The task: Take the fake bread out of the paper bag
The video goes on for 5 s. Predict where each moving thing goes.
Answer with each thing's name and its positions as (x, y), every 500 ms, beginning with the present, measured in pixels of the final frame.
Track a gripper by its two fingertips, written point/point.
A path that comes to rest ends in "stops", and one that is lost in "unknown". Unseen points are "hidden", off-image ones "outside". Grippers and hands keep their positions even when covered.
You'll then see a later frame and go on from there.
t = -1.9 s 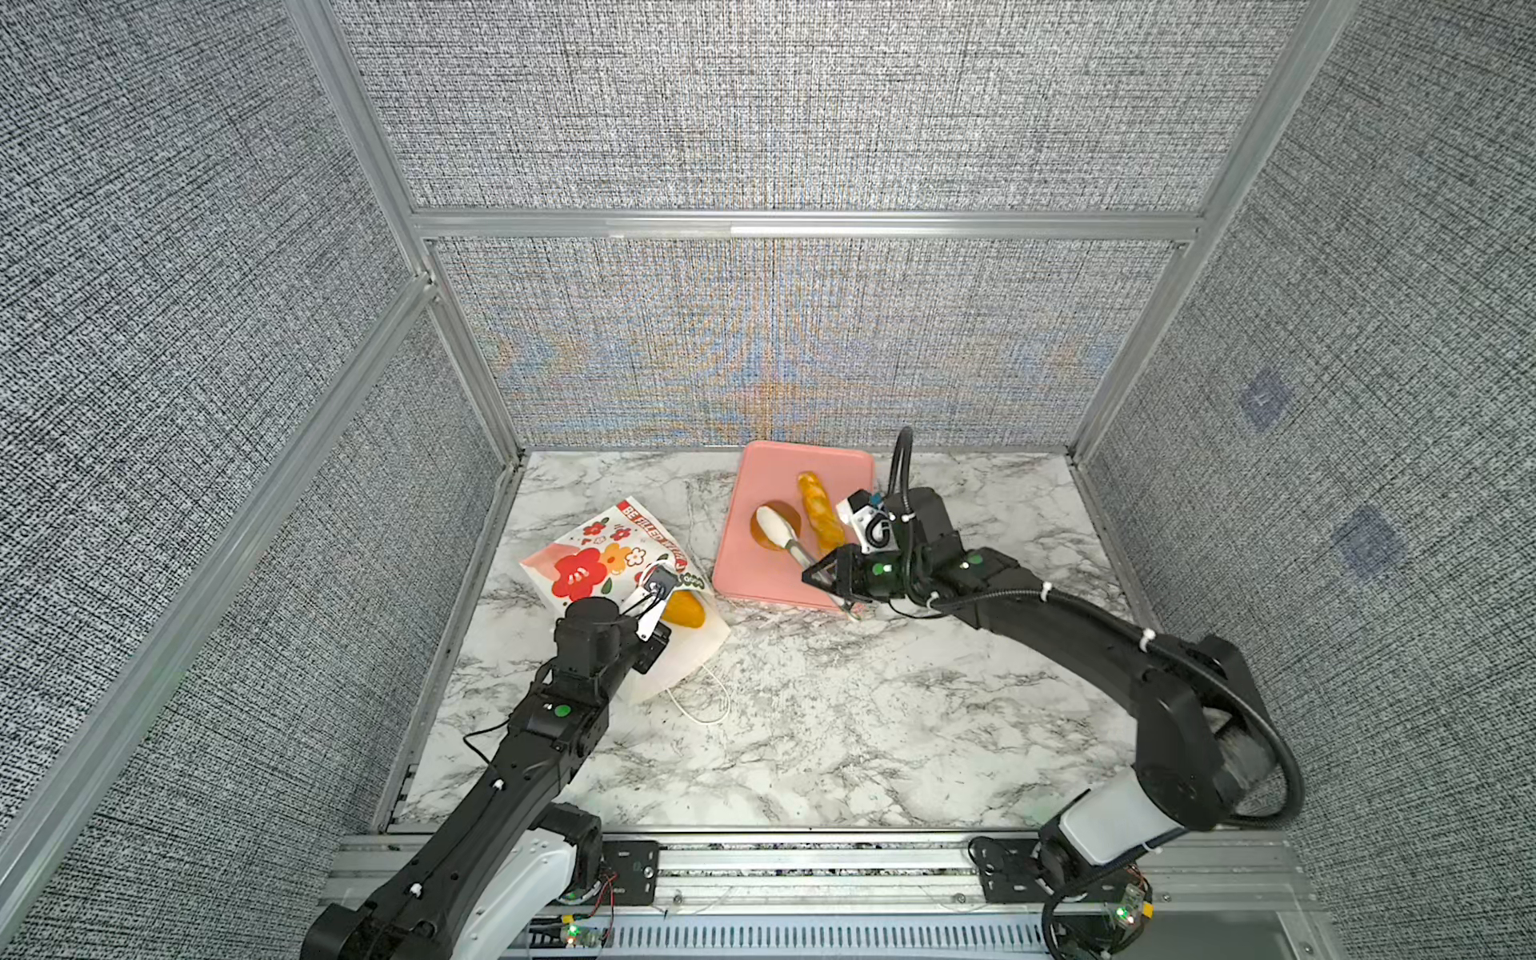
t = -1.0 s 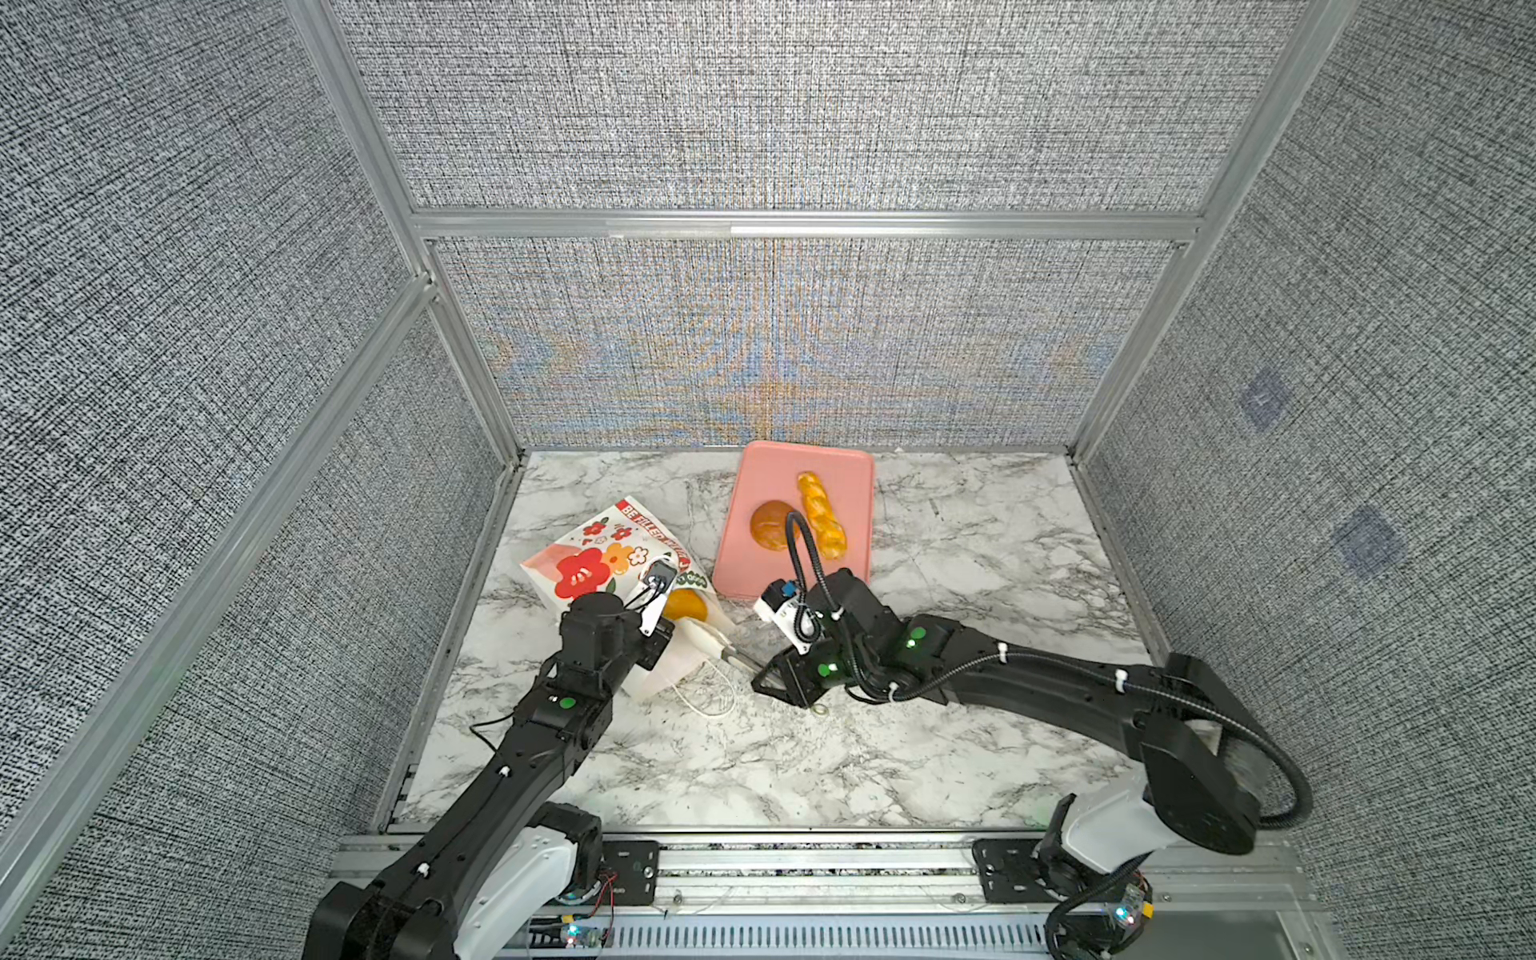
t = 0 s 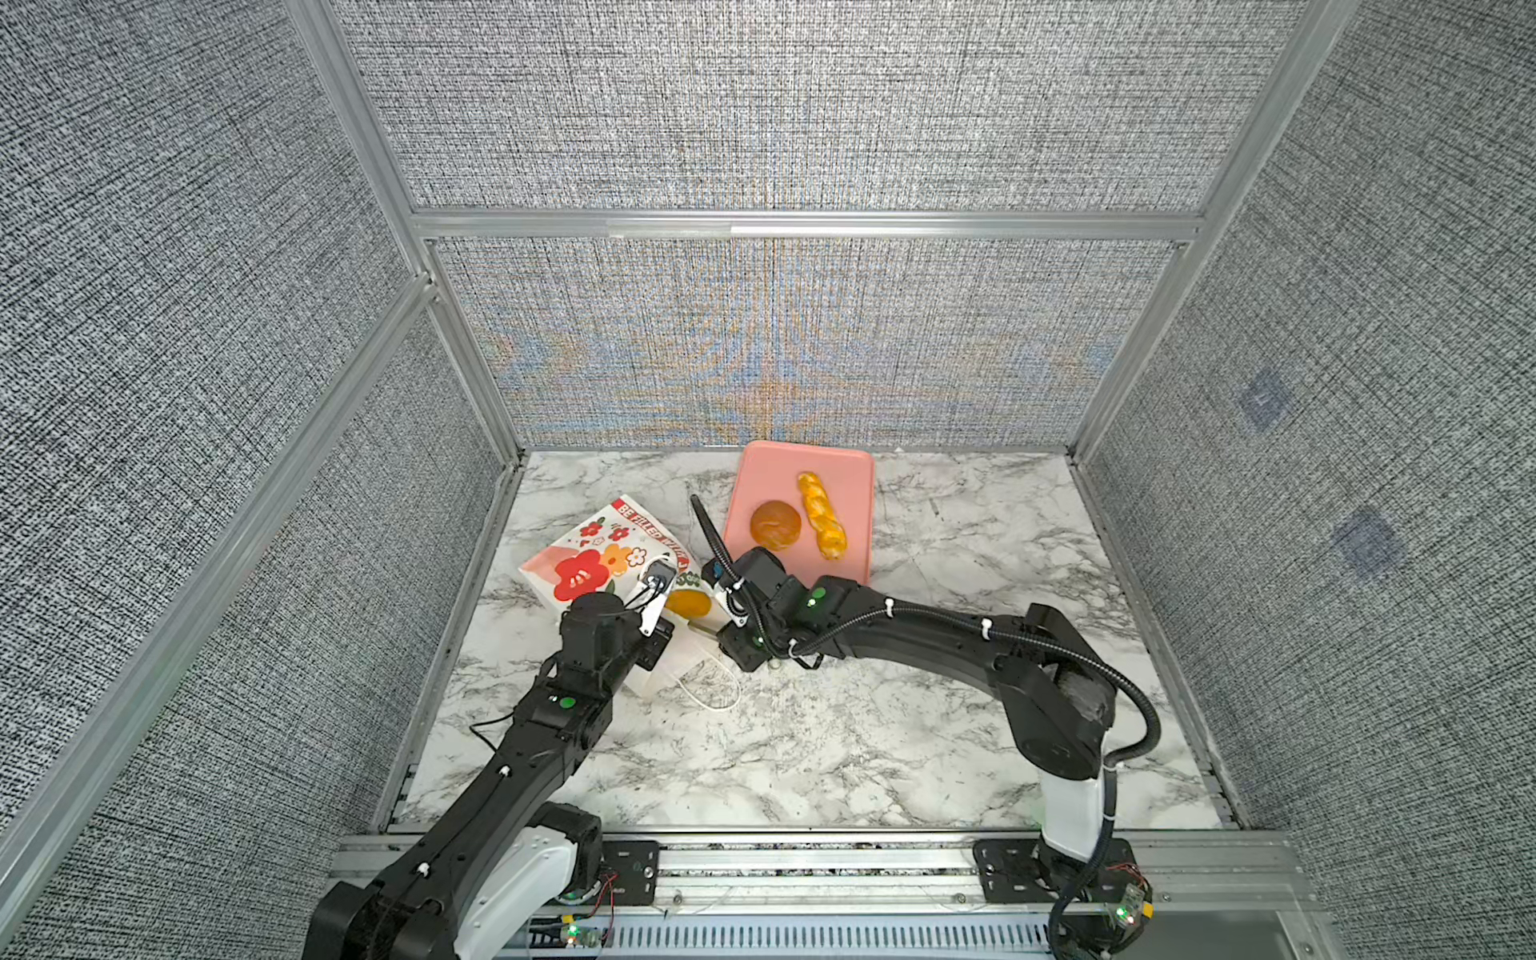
long golden loaf: (662, 586) (662, 596) (686, 624) (743, 639) (821, 569) (861, 503) (857, 500) stops
white-tipped metal tongs: (708, 614) (710, 620) (747, 657) (815, 689) (876, 636) (887, 561) (884, 552) (866, 557) (874, 564) (869, 550) (883, 535)
robot's right gripper: (724, 645)/(746, 625) (728, 647)/(740, 635) (756, 679)/(765, 671) (827, 710)/(837, 703) (887, 659)/(897, 659) (882, 569)/(891, 575) (874, 561)/(883, 567) (851, 572)/(860, 577) (863, 575)/(874, 583) (861, 564)/(881, 575) (882, 550)/(902, 561)

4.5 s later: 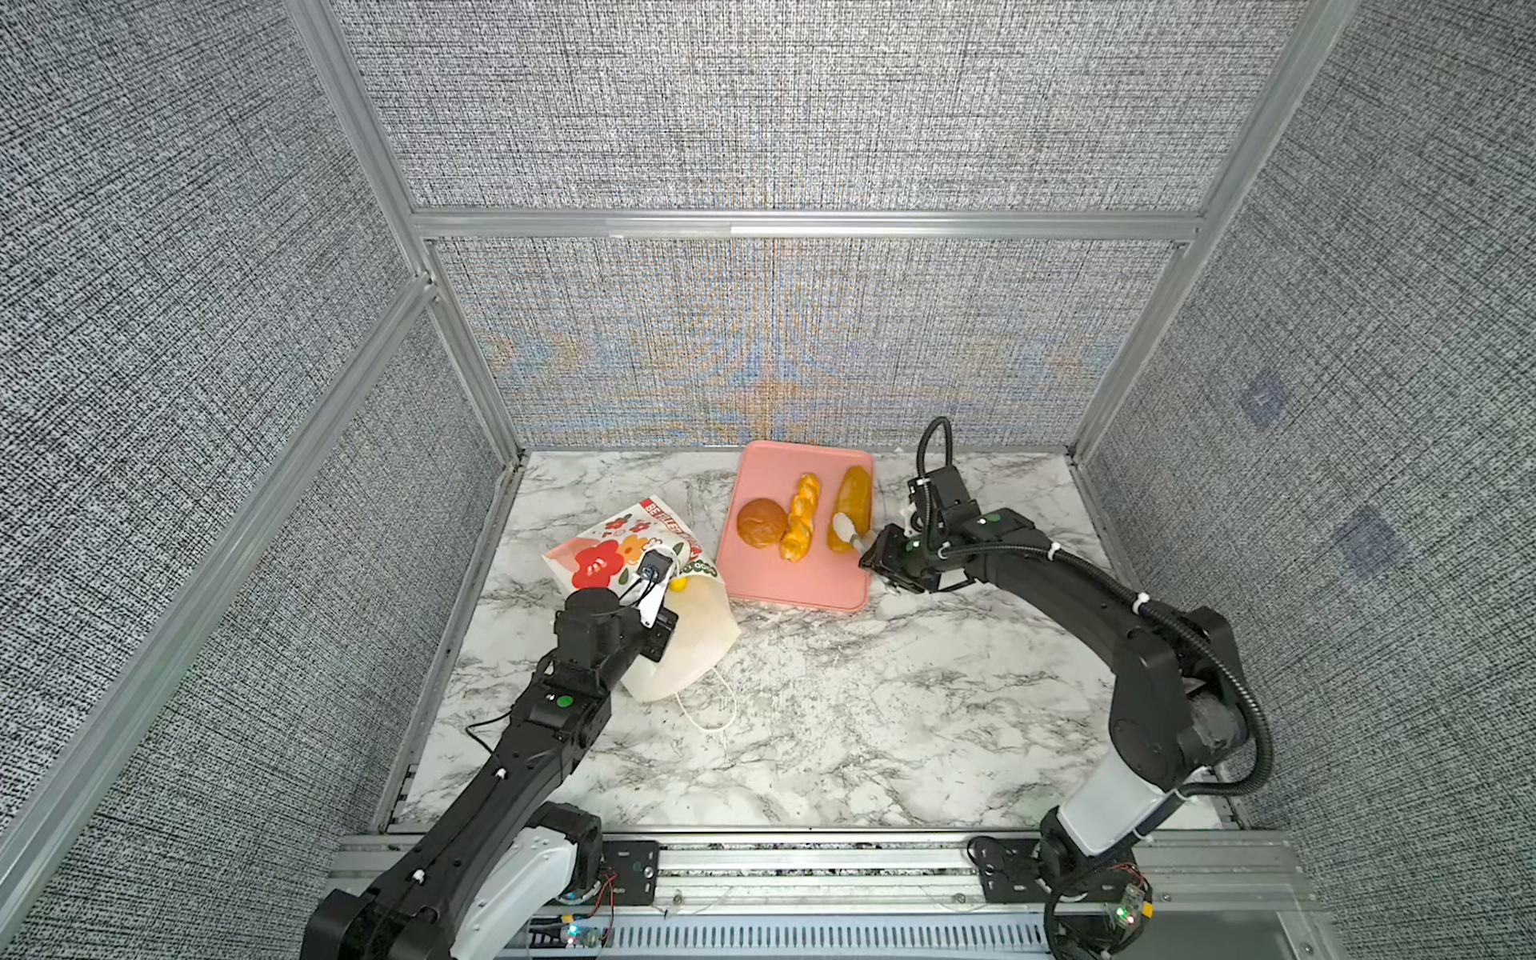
white-tipped metal tongs: (869, 550) (883, 535) (885, 533) (888, 531) (886, 527) (878, 512) (872, 545) (870, 567) stops
robot's right gripper: (861, 564)/(881, 575) (882, 550)/(902, 561) (889, 538)/(907, 550) (879, 541)/(892, 549) (879, 542)/(888, 547) (875, 526)/(895, 536) (872, 526)/(895, 535) (868, 559)/(902, 570) (865, 603)/(901, 617) (860, 580)/(893, 589) (858, 586)/(888, 589)

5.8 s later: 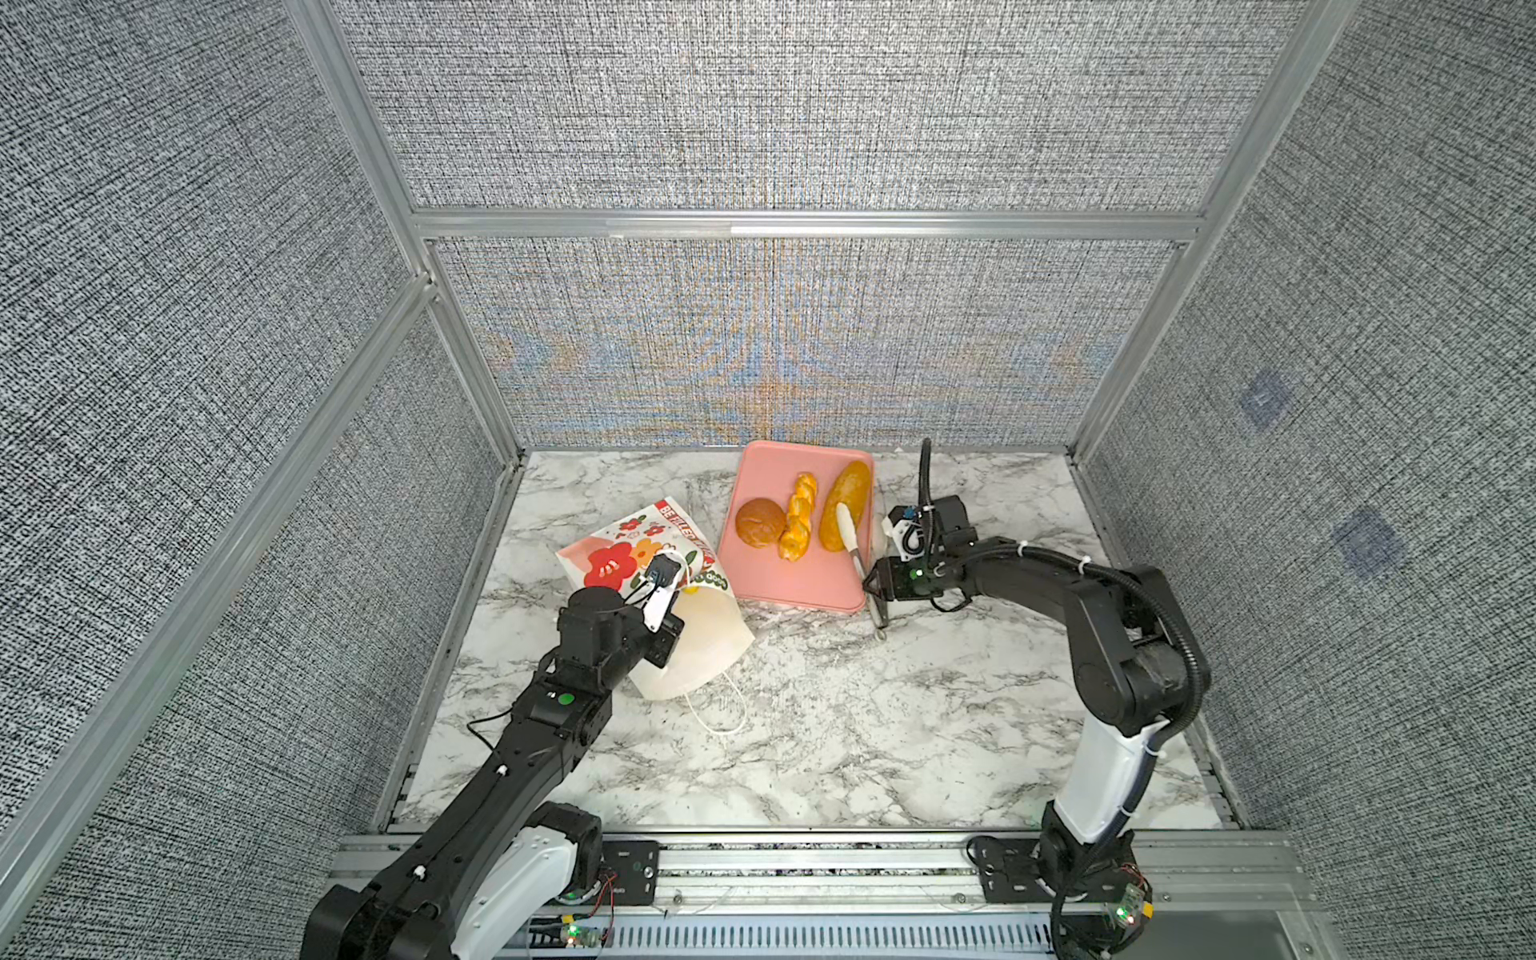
white-tipped metal tongs: (864, 566) (864, 566) (864, 566) (864, 566) (872, 561) (912, 552) (925, 570) (922, 578) (919, 576) (922, 573) (926, 552)
robot's right gripper: (864, 587)/(887, 587) (876, 589)/(896, 592) (884, 569)/(895, 573) (878, 574)/(888, 578) (887, 581)/(888, 582) (927, 568)/(929, 568) (945, 582)/(975, 588) (916, 591)/(965, 600) (907, 590)/(948, 590) (914, 585)/(941, 586) (920, 568)/(938, 570)

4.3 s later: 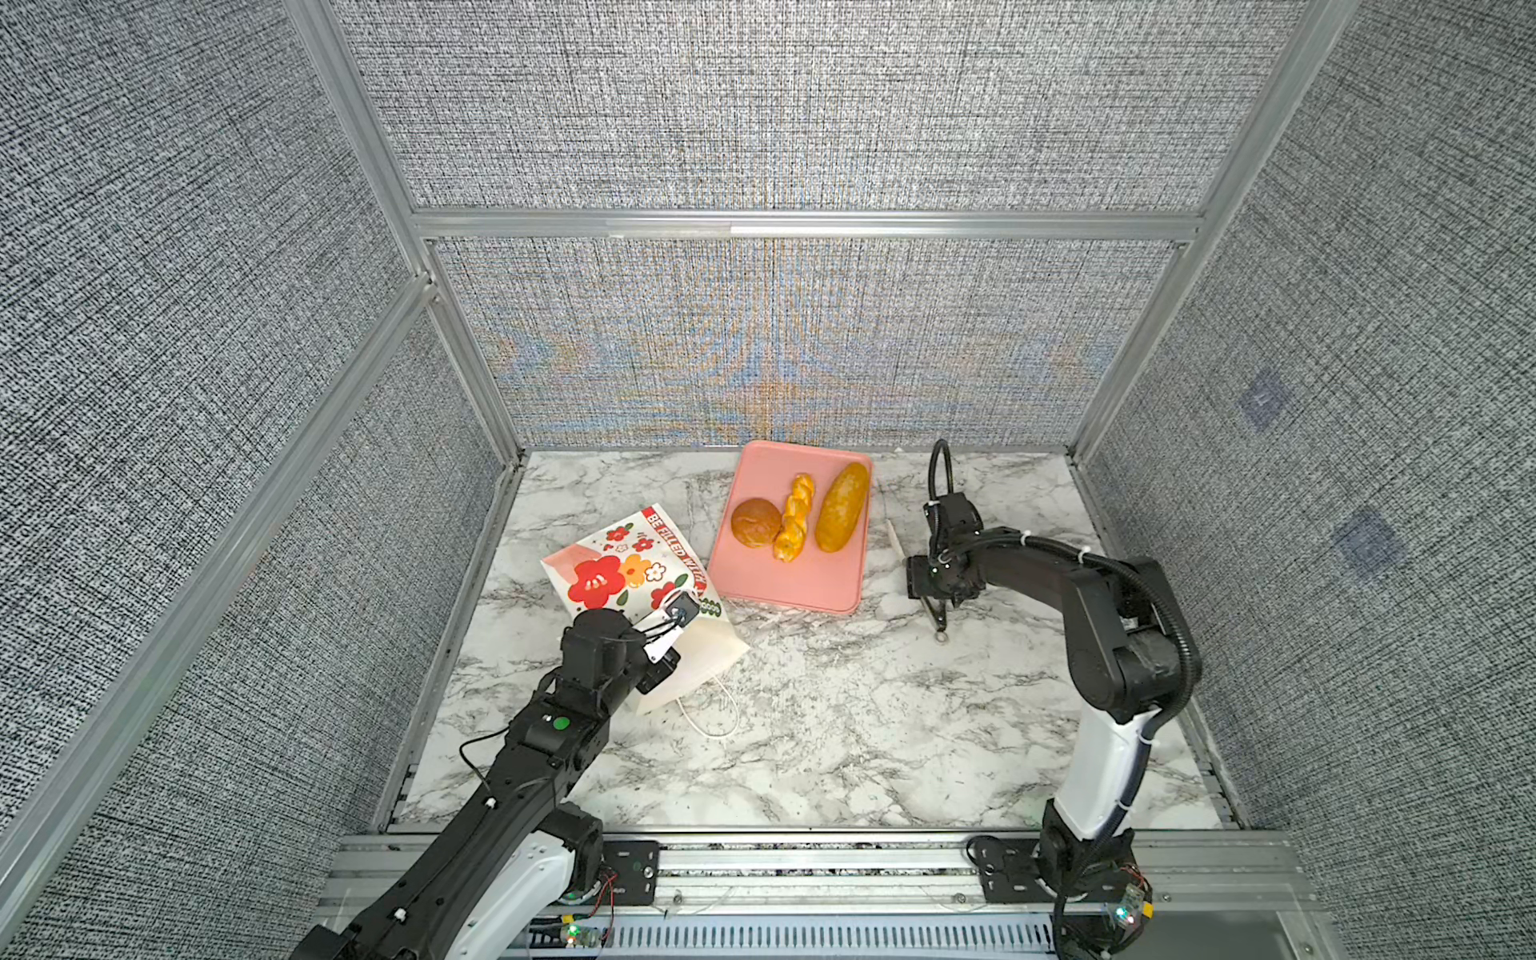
white-tipped metal tongs: (919, 576) (925, 562) (915, 543) (893, 537) (883, 530) (875, 530) (879, 528) (869, 521) stops
robot's right gripper: (910, 588)/(945, 589) (919, 586)/(938, 586) (909, 548)/(926, 554) (886, 545)/(902, 556) (875, 533)/(891, 546) (869, 539)/(888, 553) (868, 534)/(881, 543) (879, 537)/(888, 540) (857, 530)/(867, 529) (876, 529)/(887, 528) (862, 537)/(873, 536)

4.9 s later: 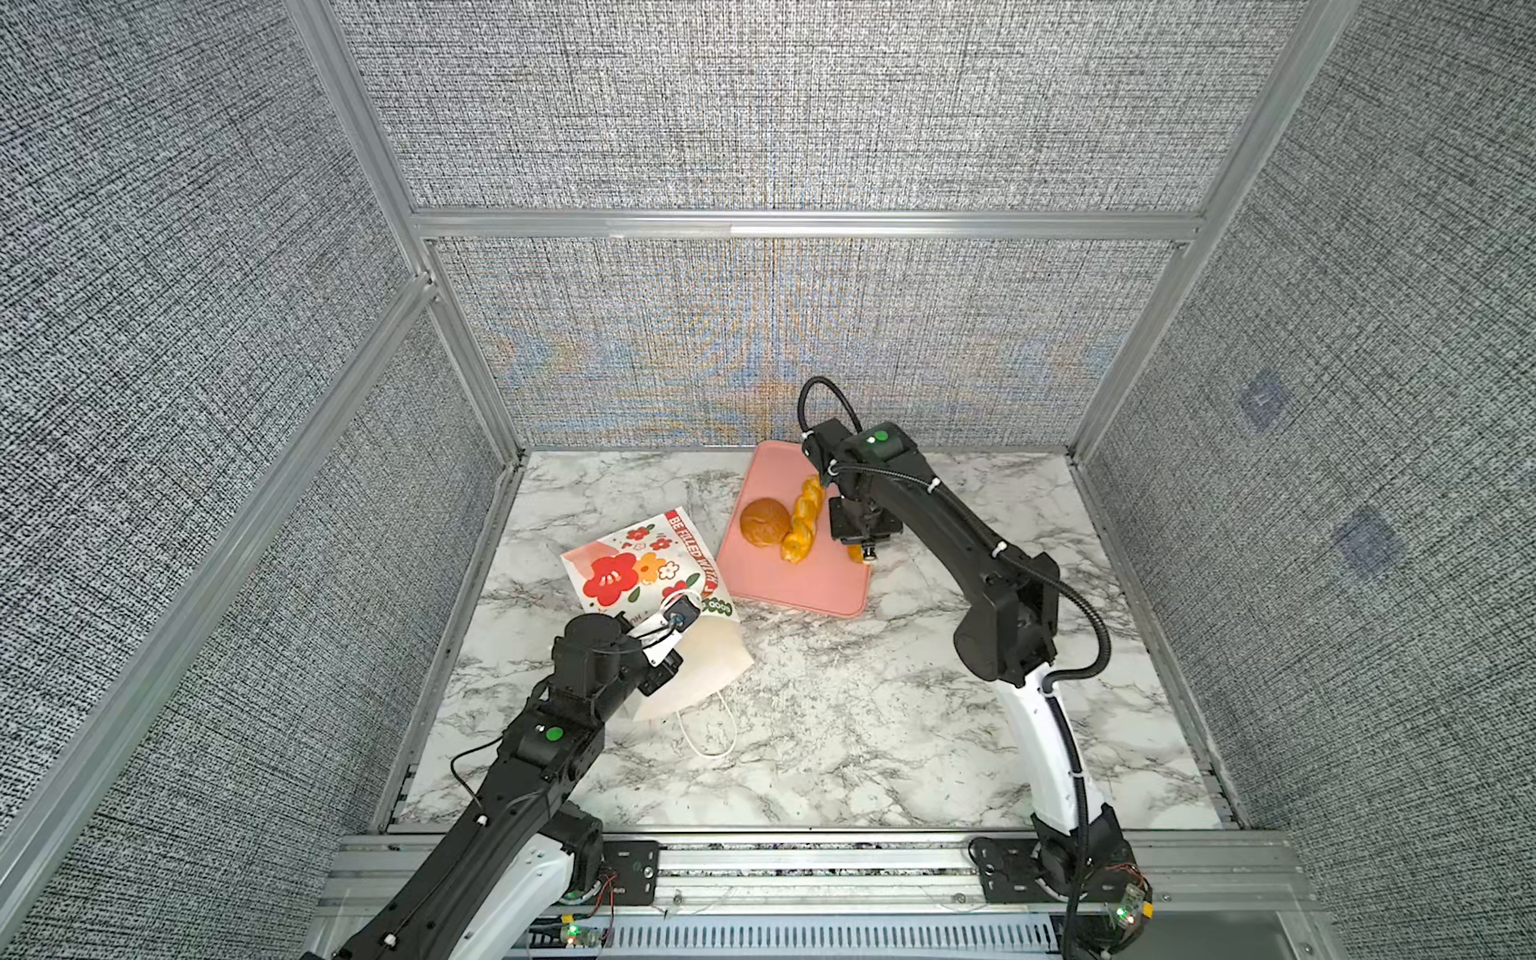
white-tipped metal tongs: (862, 518) (847, 521) (833, 540) (837, 544) (856, 548) (882, 545) (893, 550) (891, 552) (889, 556) (885, 560) (879, 564)
robot's right gripper: (866, 537)/(877, 536) (854, 543)/(865, 541) (826, 552)/(847, 551) (826, 555)/(853, 556) (850, 558)/(878, 567) (879, 553)/(895, 566) (887, 558)/(896, 569) (893, 554)/(903, 565) (893, 563)/(903, 574) (882, 573)/(890, 585) (873, 564)/(879, 576)

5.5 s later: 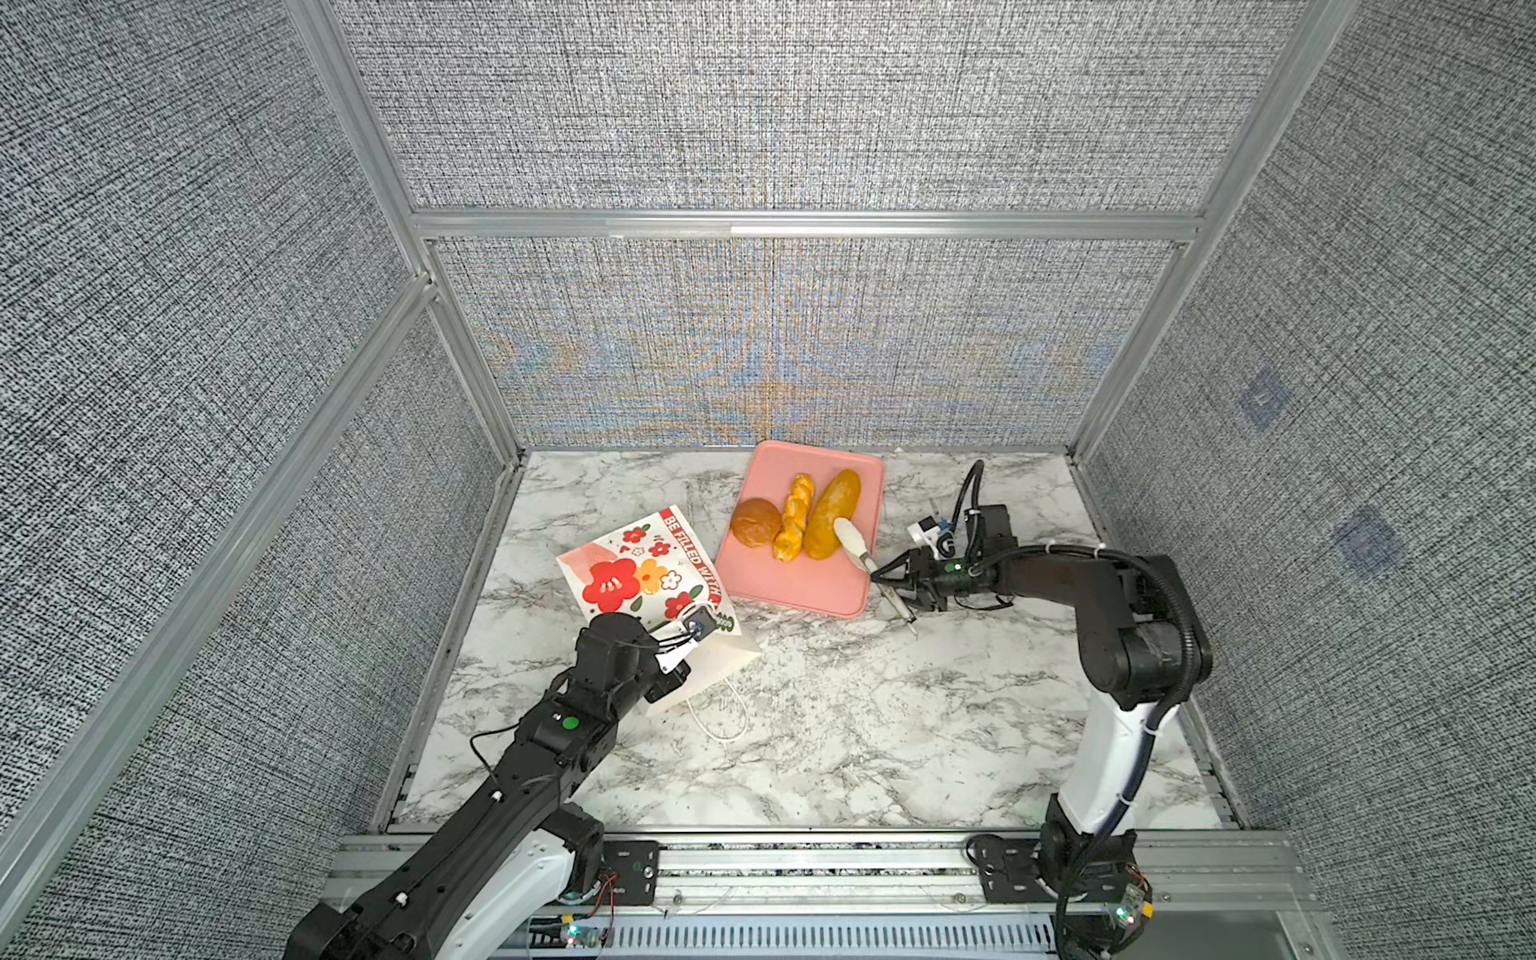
long golden loaf: (830, 514) (829, 511) (861, 509) (891, 507) (871, 484) (860, 488) (842, 497) stops
white-tipped metal tongs: (874, 569) (873, 559) (896, 557) (910, 556) (874, 543) (856, 538) (838, 542) (837, 544) (853, 528) (874, 517) (854, 540)
robot's right gripper: (872, 578)/(882, 591) (867, 565)/(873, 572) (899, 567)/(903, 570) (909, 563)/(917, 565) (878, 554)/(887, 553) (873, 543)/(881, 540) (849, 552)/(856, 548) (823, 564)/(844, 556) (848, 547)/(861, 546) (872, 520)/(881, 522) (843, 548)/(851, 550)

